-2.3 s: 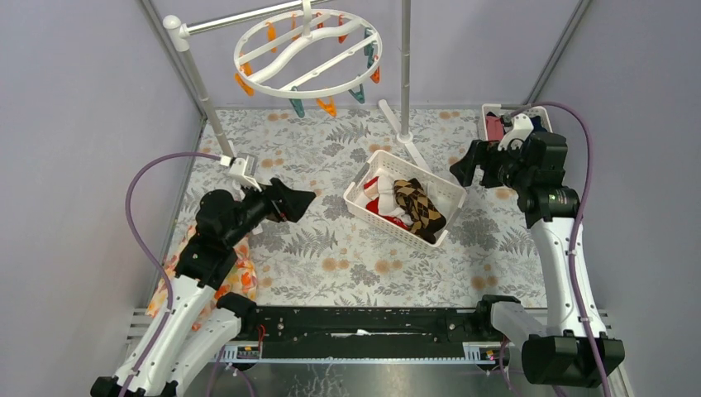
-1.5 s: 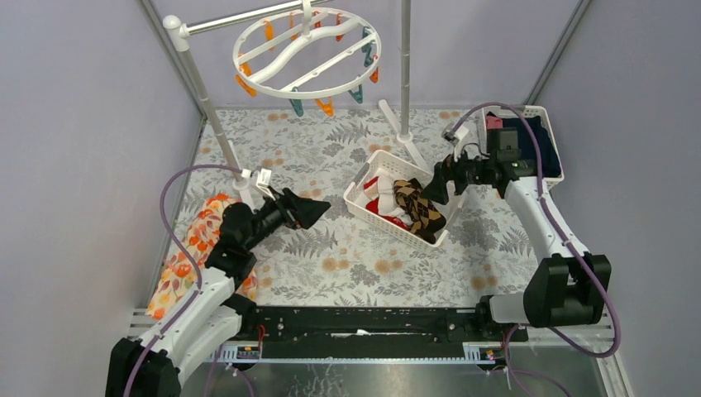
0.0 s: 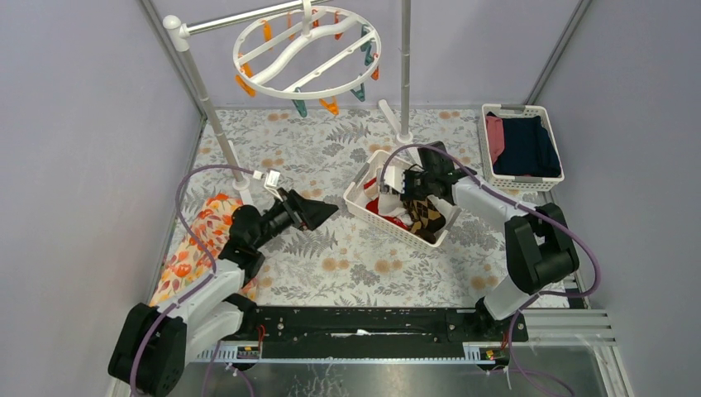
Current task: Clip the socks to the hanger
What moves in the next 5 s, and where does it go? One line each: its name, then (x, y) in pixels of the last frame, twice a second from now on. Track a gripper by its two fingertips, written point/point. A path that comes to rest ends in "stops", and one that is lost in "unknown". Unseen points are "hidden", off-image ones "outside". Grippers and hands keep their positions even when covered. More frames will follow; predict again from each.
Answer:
brown argyle sock: (415, 206) (404, 200) (392, 194) (387, 197) (381, 198) (380, 200) (381, 200) (381, 200) (381, 201) (386, 206) (385, 206)
robot's left gripper: (326, 204)/(338, 207) (345, 208)/(352, 213) (358, 205)/(366, 212) (340, 208)/(354, 231) (348, 208)/(367, 236) (356, 204)/(372, 223) (367, 209)/(381, 222) (367, 208)/(381, 219) (381, 208)/(381, 208) (361, 209)/(361, 209) (340, 194)/(358, 211)
robot's right gripper: (400, 191)/(400, 190) (401, 154)/(401, 154) (393, 167)/(393, 167) (385, 177)/(385, 176) (379, 176)/(379, 176) (377, 178)/(377, 178) (376, 179)/(376, 179) (376, 179)/(376, 179) (376, 182)/(376, 182) (383, 187)/(383, 186) (381, 187)/(382, 186)

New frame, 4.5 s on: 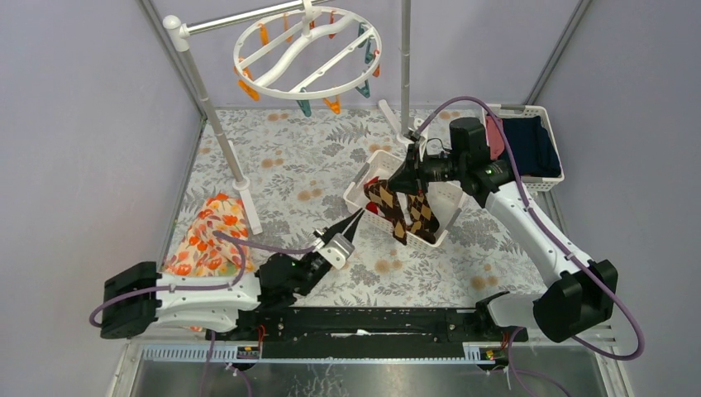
brown argyle sock: (387, 206) (385, 206) (385, 204) (385, 207) (384, 209) (372, 216) (369, 219) (370, 217) (368, 215) (382, 226) (380, 231)
robot's left gripper: (362, 210)/(363, 211) (343, 196)/(359, 212) (371, 214)/(370, 215) (379, 207)/(377, 207) (380, 207)/(379, 207) (377, 209)/(377, 209) (373, 208)/(373, 208) (373, 200)/(373, 200) (372, 196)/(372, 196) (363, 227)/(359, 218) (343, 209)/(358, 230)
robot's right gripper: (383, 187)/(383, 186) (381, 187)/(381, 186) (381, 187)/(381, 186) (380, 188)/(380, 187) (380, 188)/(381, 188) (391, 197)/(398, 165) (405, 220)/(393, 183) (392, 224)/(384, 196) (383, 204)/(383, 204) (388, 199)/(388, 199) (389, 201)/(389, 201)

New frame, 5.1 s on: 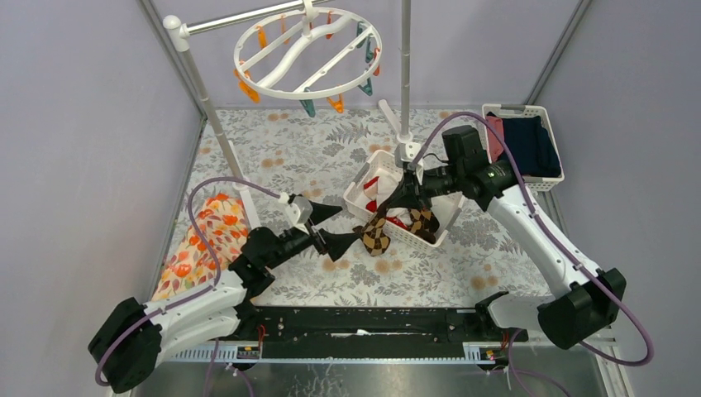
brown argyle sock: (377, 231) (374, 232) (366, 227) (356, 217) (345, 207) (347, 213) (343, 202) stops
robot's left gripper: (342, 210)/(360, 233) (357, 208)/(372, 237) (364, 199)/(373, 211) (370, 206)/(370, 206) (343, 187)/(343, 187) (341, 187)/(341, 187) (340, 181)/(340, 181) (338, 175)/(338, 175) stops
robot's right gripper: (386, 204)/(386, 204) (380, 204)/(380, 204) (379, 206)/(379, 206) (379, 207)/(379, 207) (378, 200)/(378, 177) (368, 162)/(375, 137) (363, 152)/(372, 127) (337, 140)/(350, 113) (335, 116)/(355, 94) (324, 111)/(345, 92) (322, 103)/(343, 86)

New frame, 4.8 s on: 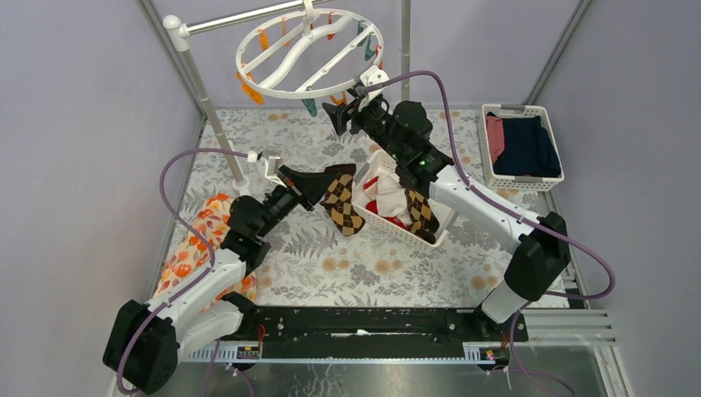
brown argyle sock: (343, 200) (341, 199) (343, 195) (346, 190) (347, 182) (348, 177) (352, 171) (349, 172) (348, 173) (348, 173) (346, 179)
robot's left gripper: (334, 173)/(334, 173) (335, 174)/(335, 174) (336, 174)/(336, 174) (343, 160)/(343, 160) (340, 146)/(340, 146) (340, 147)/(340, 147) (346, 137)/(346, 137) (341, 139)/(341, 139) (341, 138)/(341, 138) (343, 138)/(343, 138) (340, 144)/(340, 144)
robot's right gripper: (322, 104)/(344, 87) (326, 98)/(339, 88) (326, 99)/(335, 91) (327, 108)/(333, 101) (327, 111)/(332, 107) (328, 108)/(332, 104) (328, 110)/(332, 106) (328, 110)/(333, 106) (329, 109)/(334, 106) (329, 109)/(334, 106) (324, 114)/(340, 102)

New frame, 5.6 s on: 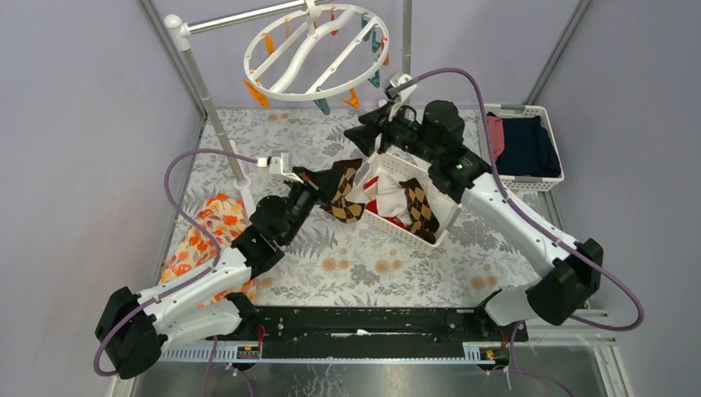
brown argyle sock: (345, 193) (370, 218) (411, 224) (415, 224) (412, 223) (410, 221) (392, 219) (350, 202) (349, 214) (344, 209) (343, 210)
robot's left gripper: (341, 170)/(341, 170) (389, 195)/(389, 195) (413, 198)/(413, 198) (417, 201)/(417, 201) (409, 191)/(409, 191) (406, 191)/(406, 191) (394, 188)/(394, 188) (351, 178)/(351, 178) (345, 184)/(345, 184) stops
robot's right gripper: (344, 133)/(358, 119) (359, 175)/(370, 163) (364, 158)/(378, 148) (359, 155)/(379, 145) (355, 144)/(376, 138) (357, 143)/(376, 137) (344, 130)/(359, 121) (360, 124)/(384, 106) (350, 123)/(369, 96) (343, 110)/(357, 85) (339, 103)/(352, 81)

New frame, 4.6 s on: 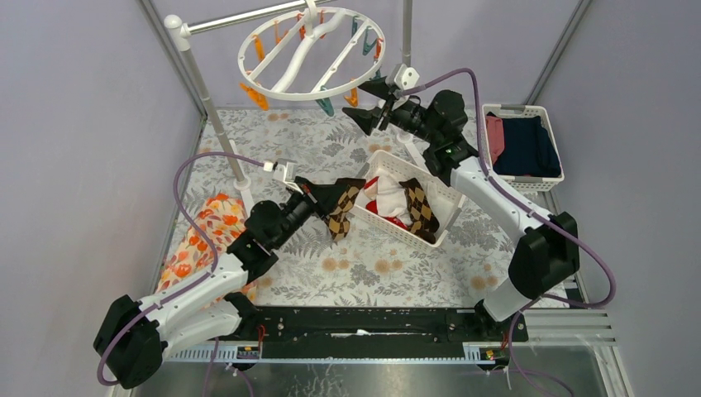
robot's right gripper: (342, 109)/(356, 85) (339, 103)/(351, 82) (337, 101)/(349, 83) (336, 99)/(344, 86) (334, 108)/(350, 85) (333, 116)/(356, 89) (334, 110)/(358, 86) (339, 111)/(361, 91) (336, 106)/(356, 89) (324, 107)/(343, 90) (313, 108)/(335, 91)

